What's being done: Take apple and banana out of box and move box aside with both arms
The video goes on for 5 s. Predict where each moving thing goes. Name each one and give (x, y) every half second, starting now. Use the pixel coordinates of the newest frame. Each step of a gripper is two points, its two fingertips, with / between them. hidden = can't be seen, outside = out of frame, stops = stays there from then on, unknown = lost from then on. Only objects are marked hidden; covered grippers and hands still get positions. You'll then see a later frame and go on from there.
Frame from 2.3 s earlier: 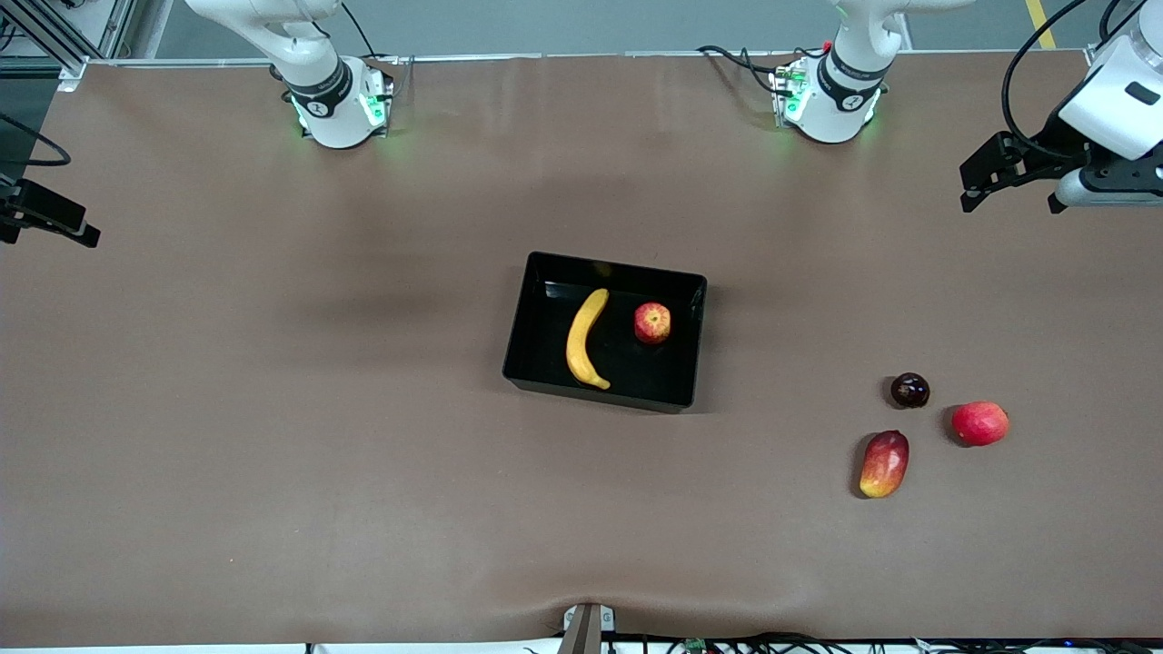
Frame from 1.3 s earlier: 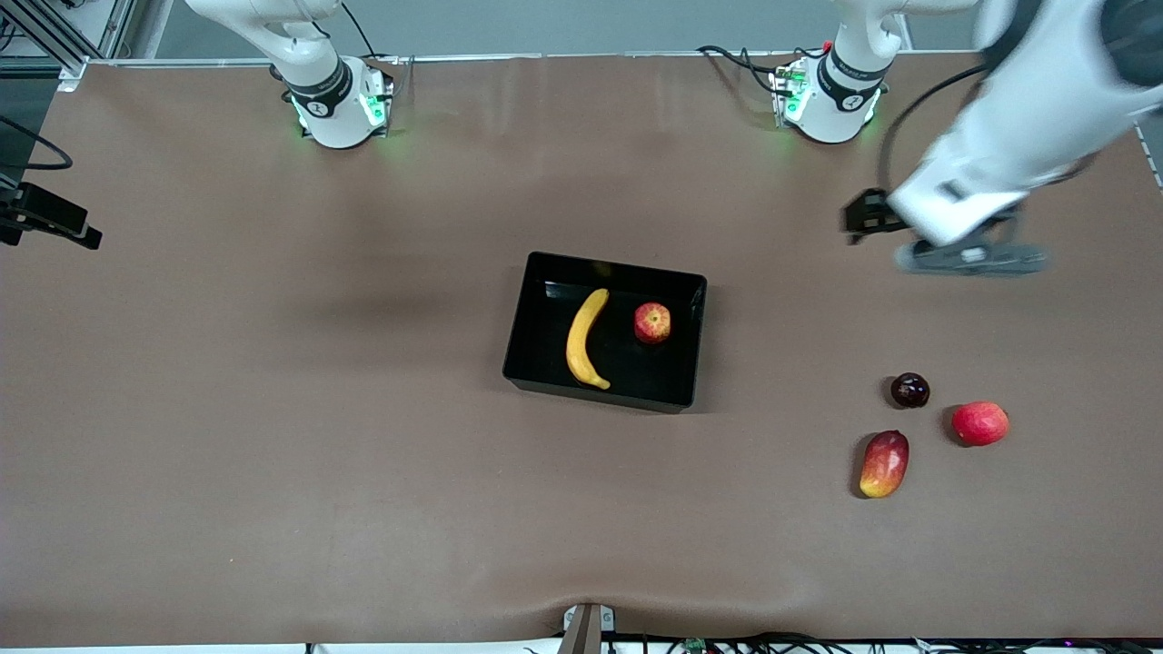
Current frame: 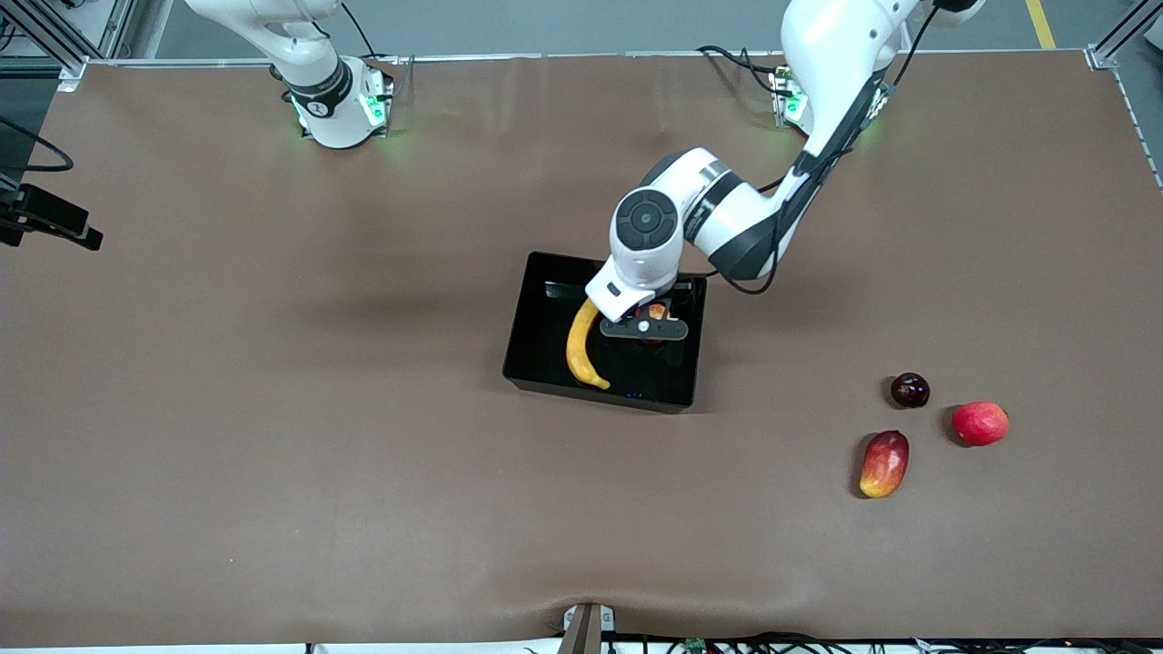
red-yellow apple: (652, 323) (652, 323) (652, 323) (649, 326) (647, 329) (710, 355) (824, 392) (901, 428) (947, 466) (949, 475) (941, 476)
robot's left gripper: (620, 300)/(671, 302) (620, 310)/(668, 312) (626, 318)/(674, 320) (633, 321)/(666, 323) (623, 332)/(658, 334) (669, 338)/(711, 340) (816, 385)/(861, 392) (930, 429)/(973, 443) (952, 460)/(992, 477) (933, 464)/(970, 481) (930, 464)/(966, 482)
robot's right gripper: (24, 239)/(98, 243) (24, 239)/(98, 243) (25, 240)/(98, 243) (25, 240)/(98, 243) (22, 239)/(96, 243) (22, 239)/(95, 243) (25, 243)/(97, 247) (32, 274)/(103, 279) (75, 303)/(143, 306) (101, 317)/(165, 319) (132, 320)/(195, 320)

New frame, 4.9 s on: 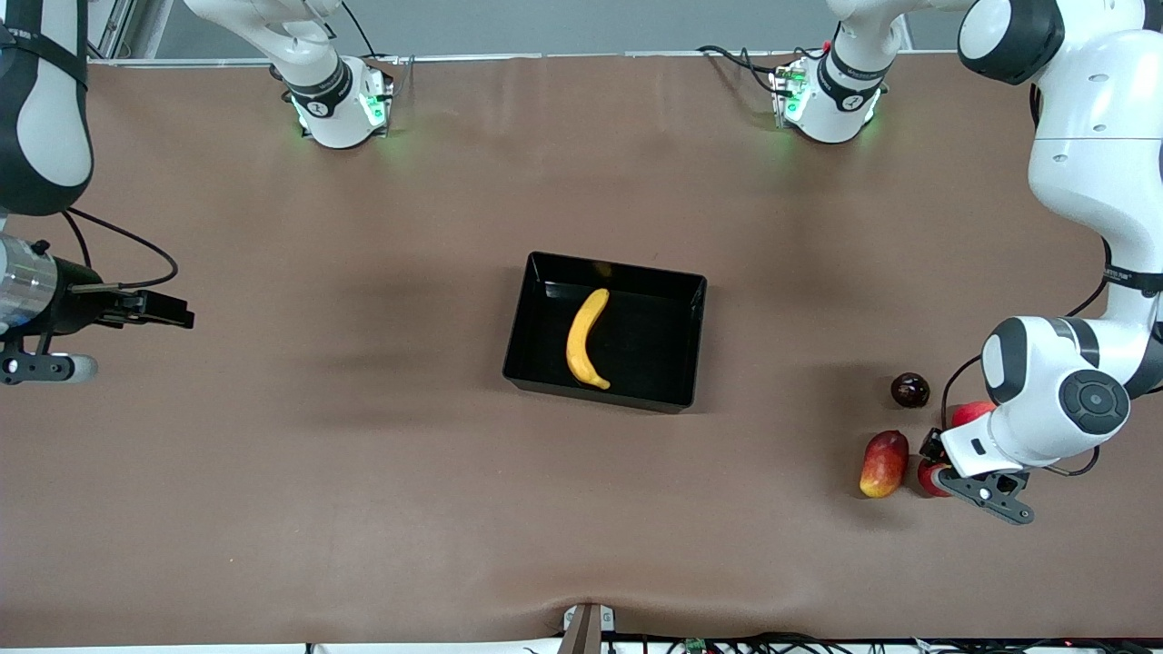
yellow banana: (585, 338) (585, 338) (585, 338) (585, 338) (585, 338) (585, 338) (585, 338) (585, 338) (585, 345) (590, 348) (660, 371)
robot's left gripper: (931, 464)/(967, 482) (928, 463)/(981, 488) (914, 439)/(974, 463) (774, 382)/(832, 396) (639, 338)/(694, 347) (570, 336)/(619, 343) (554, 332)/(601, 341) (561, 334)/(597, 342) (565, 347)/(583, 351) (570, 347)/(589, 350) (614, 357)/(636, 360)
robot's right gripper: (125, 321)/(190, 320) (161, 309)/(219, 308) (171, 302)/(227, 301) (184, 301)/(240, 299) (208, 298)/(265, 296) (224, 292)/(279, 291) (251, 293)/(302, 292) (287, 296)/(339, 297) (345, 297)/(395, 299) (410, 296)/(460, 301) (446, 297)/(493, 306)

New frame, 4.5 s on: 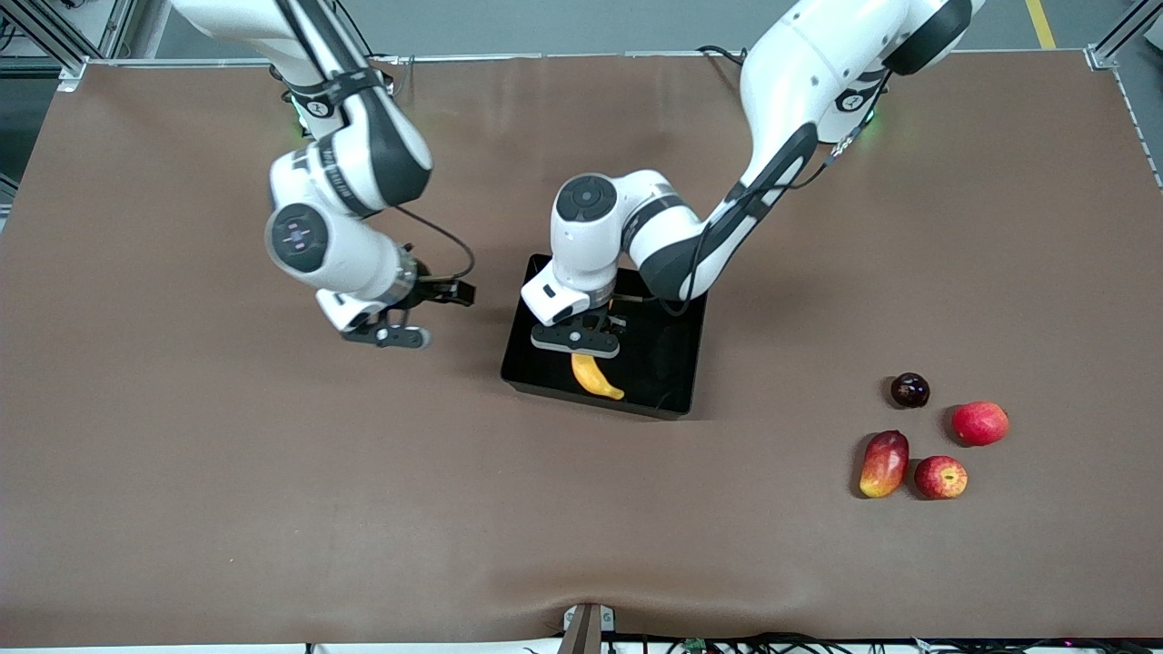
yellow banana: (591, 349) (666, 373) (740, 398) (803, 398) (811, 400) (823, 409) (826, 413) stops
black box: (603, 336) (603, 336) (603, 336) (603, 336) (580, 334) (514, 329) (414, 334) (313, 339) (282, 340) (273, 340) (264, 340)
robot's left gripper: (571, 347)/(590, 350) (621, 360)/(643, 363) (720, 381)/(742, 387) (789, 377)/(809, 386) (800, 381)/(817, 392) (812, 393)/(829, 403) (814, 401)/(830, 411) (816, 403)/(832, 414) (811, 400)/(851, 424) (824, 404)/(877, 426) (838, 386)/(899, 397)
robot's right gripper: (415, 295)/(465, 299) (450, 298)/(496, 307) (493, 301)/(535, 310) (513, 316)/(527, 319) (512, 317)/(515, 317) (423, 307)/(425, 308) (292, 324)/(295, 324) (209, 333)/(212, 333) (185, 340)/(187, 340) (183, 340)/(185, 340) (161, 344)/(183, 343)

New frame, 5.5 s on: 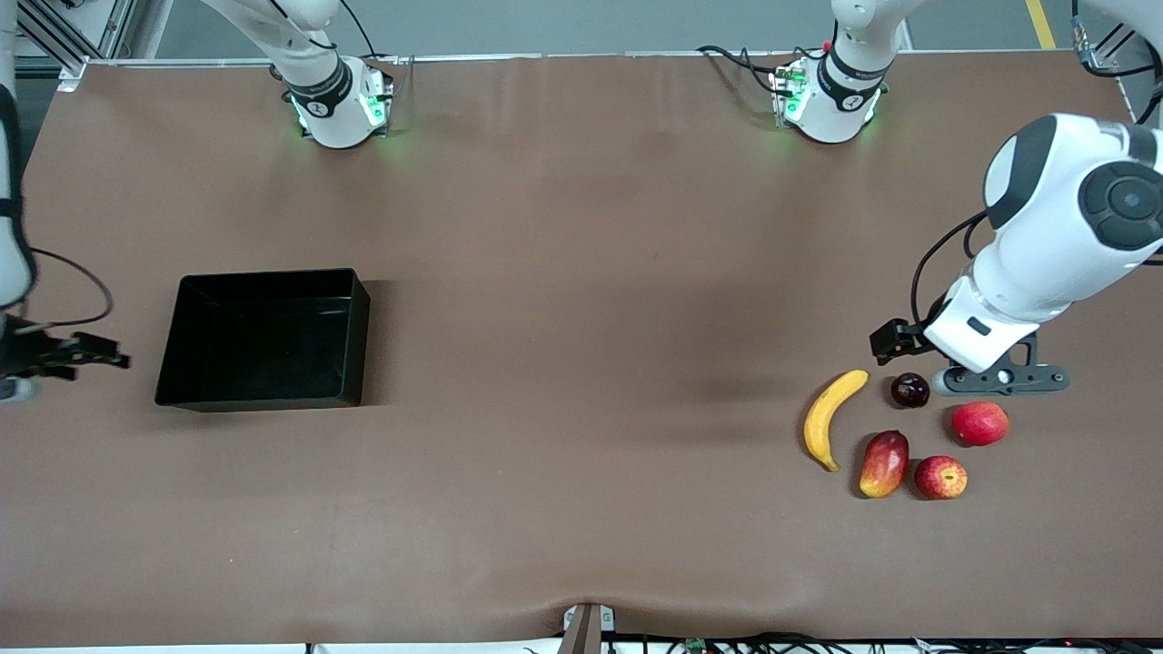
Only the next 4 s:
robot's left gripper: (882, 360)/(947, 358) (930, 348)/(1003, 342) (944, 334)/(1020, 327) (941, 321)/(1020, 314) (949, 273)/(1031, 266) (956, 234)/(1035, 228) (949, 226)/(1026, 222) (952, 224)/(1030, 222) (958, 224)/(1035, 222)
robot's right gripper: (72, 375)/(122, 364) outside/(39, 391) outside/(15, 406) outside/(27, 389) outside/(35, 369) (11, 341)/(81, 328) (54, 277)/(125, 262) (60, 261)/(132, 247) (5, 243)/(86, 232)

